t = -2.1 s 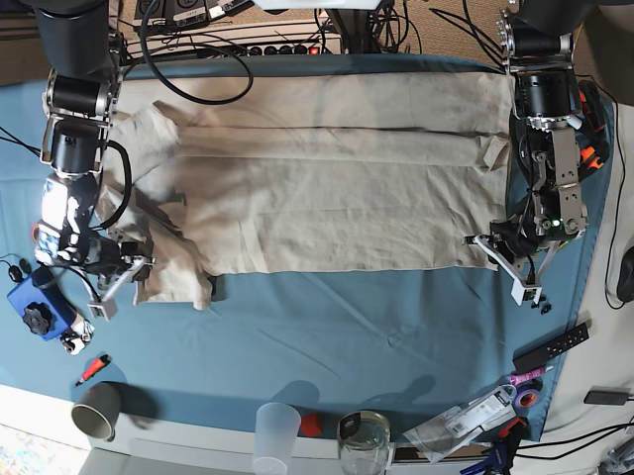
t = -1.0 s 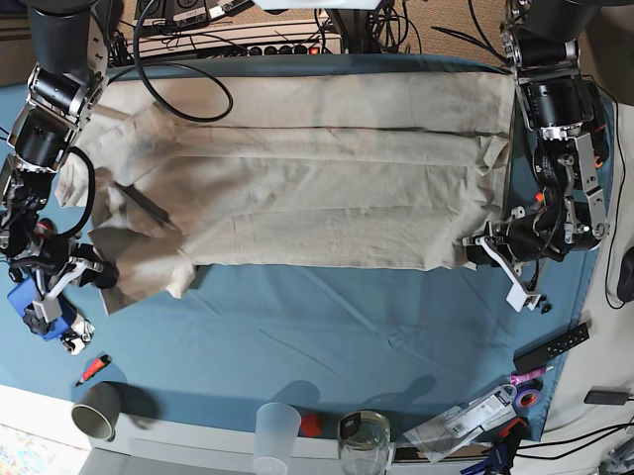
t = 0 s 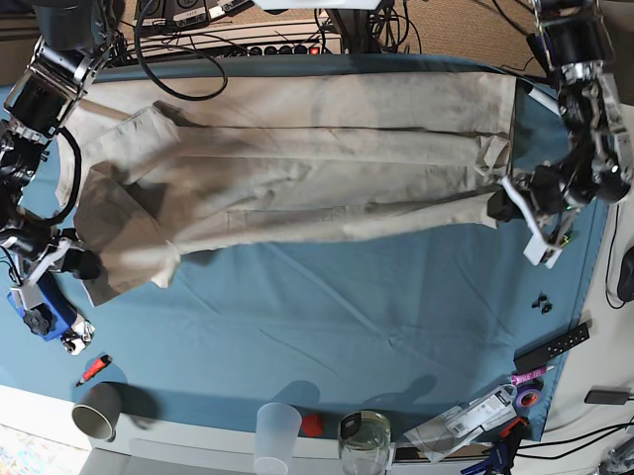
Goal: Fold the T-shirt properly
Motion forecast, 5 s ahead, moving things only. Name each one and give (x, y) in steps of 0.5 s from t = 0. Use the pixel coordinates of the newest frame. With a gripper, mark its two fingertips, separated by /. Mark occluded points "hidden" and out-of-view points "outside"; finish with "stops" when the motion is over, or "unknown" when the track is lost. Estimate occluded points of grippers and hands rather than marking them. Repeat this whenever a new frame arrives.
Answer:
beige T-shirt: (277, 163) (277, 150) (273, 142) (269, 134) (266, 130) (266, 130) (266, 130) (266, 130) (266, 130) (266, 130) (274, 134)
robot's left gripper: (491, 218)/(490, 218) (499, 187)/(498, 187) (505, 183)/(504, 182) (501, 155)/(500, 154) (501, 144)/(499, 143) (500, 132)/(498, 131) (505, 136)/(486, 127) (498, 140)/(474, 134) (498, 129)/(476, 128) (475, 120)/(472, 120) (513, 150)/(510, 149)
robot's right gripper: (100, 263)/(98, 263) (107, 223)/(105, 224) (72, 207)/(71, 207) (73, 177)/(72, 177) (60, 158)/(59, 158) (66, 155)/(65, 155) (70, 156)/(61, 155) stops

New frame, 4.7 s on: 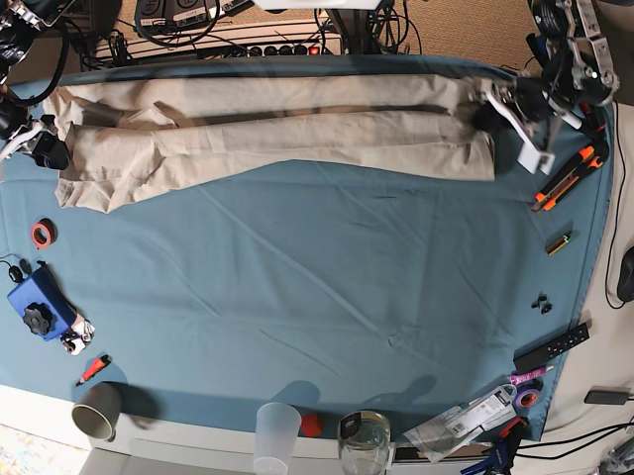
beige T-shirt: (266, 131) (278, 136) (249, 136) (220, 137) (204, 136) stops
robot's left gripper: (483, 133)/(480, 133) (502, 156)/(500, 155) (461, 152)/(459, 150) (331, 134)/(328, 131) (241, 125)/(239, 123) (226, 134)/(224, 132) (225, 154)/(209, 136) (278, 125)/(277, 124) (308, 97)/(307, 96) (300, 148)/(299, 148) (303, 149)/(302, 149)
robot's right gripper: (70, 156)/(60, 155) (70, 156)/(60, 156) (70, 156)/(60, 156) (70, 157)/(60, 156) (70, 156)/(60, 156) (70, 156)/(60, 156) (70, 157)/(60, 156) (70, 157)/(60, 156) (70, 157)/(60, 156) (56, 165)/(45, 164) (55, 149)/(34, 148)

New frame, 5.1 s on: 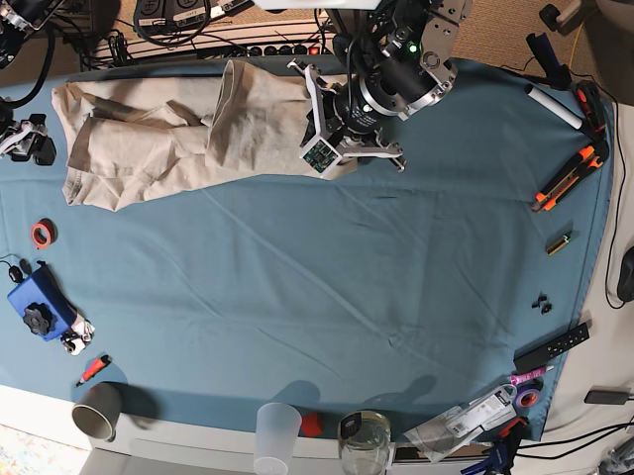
beige T-shirt: (203, 133) (204, 133) (188, 145) (161, 167) (158, 170) (164, 174) (187, 162) (206, 158) (210, 158) stops
robot's left gripper: (303, 149)/(302, 149) (303, 148)/(302, 147) (303, 148)/(302, 147) (303, 148)/(302, 147) (325, 143)/(324, 142) (360, 158)/(360, 158) (423, 163)/(423, 163) (438, 166)/(437, 166) (432, 167)/(431, 166) (432, 161)/(431, 161) (430, 159)/(430, 158)
robot's right gripper: (55, 151)/(34, 149) (96, 147)/(77, 143) (122, 143)/(113, 143) (87, 187)/(84, 187) (83, 202)/(80, 202) (106, 228)/(103, 229) (158, 193)/(155, 195) (220, 155)/(218, 158) (226, 161)/(220, 168) (231, 166)/(225, 175) (215, 165)/(208, 174)

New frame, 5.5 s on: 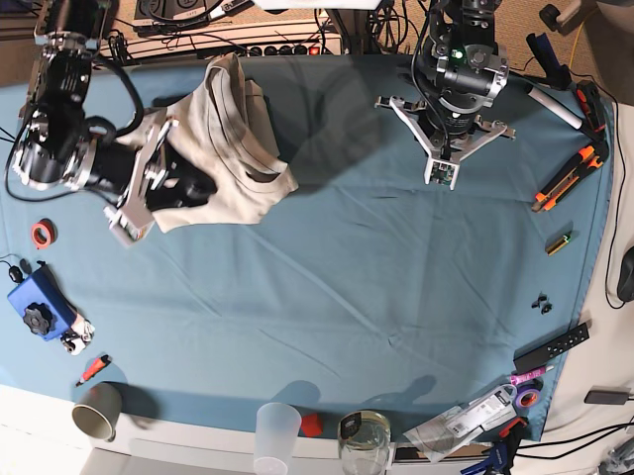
robot's left gripper: (430, 158)/(429, 158) (399, 163)/(398, 162) (359, 179)/(358, 179) (359, 179)/(358, 179) (364, 168)/(363, 167) (394, 174)/(393, 174) (483, 153)/(482, 153) (508, 84)/(508, 84) (507, 17)/(507, 17) outside outside
robot's right gripper: (212, 176)/(204, 187) (191, 165)/(190, 166) (211, 186)/(211, 186) (274, 147)/(274, 147) (225, 167)/(225, 168) (201, 137)/(201, 137) (153, 140)/(152, 140) (155, 67)/(154, 67) outside/(151, 0) outside outside

